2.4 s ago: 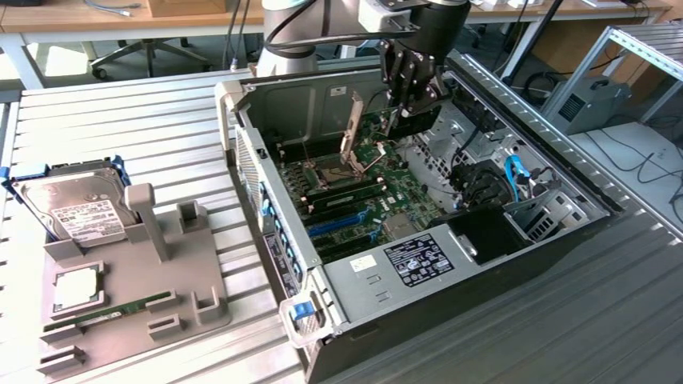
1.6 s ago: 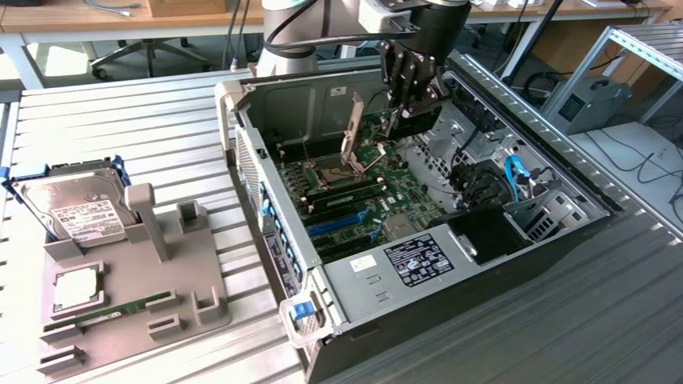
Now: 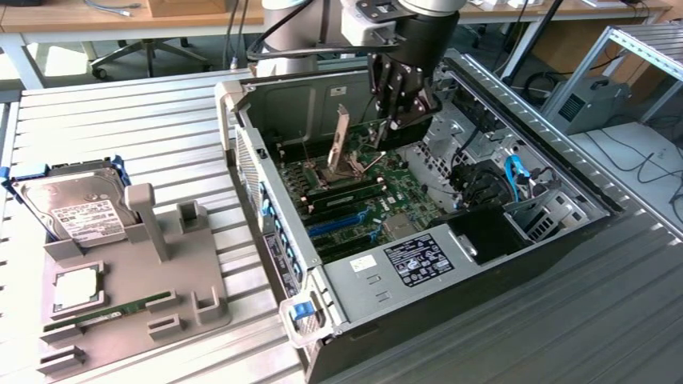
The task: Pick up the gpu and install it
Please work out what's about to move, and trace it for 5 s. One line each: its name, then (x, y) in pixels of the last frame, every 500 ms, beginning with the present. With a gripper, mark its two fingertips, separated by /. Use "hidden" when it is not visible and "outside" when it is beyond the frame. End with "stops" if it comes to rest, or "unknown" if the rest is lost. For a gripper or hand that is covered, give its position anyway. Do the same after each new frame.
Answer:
graphics card with black fan: (382, 138) (378, 140) (375, 143) (374, 143) (373, 144) (372, 145) stops
gripper: (384, 127)/(390, 135) (376, 132)/(382, 140) (375, 133)/(381, 141) (374, 134)/(380, 142) (374, 134)/(380, 142) (373, 135)/(379, 143) (372, 135)/(379, 144) stops

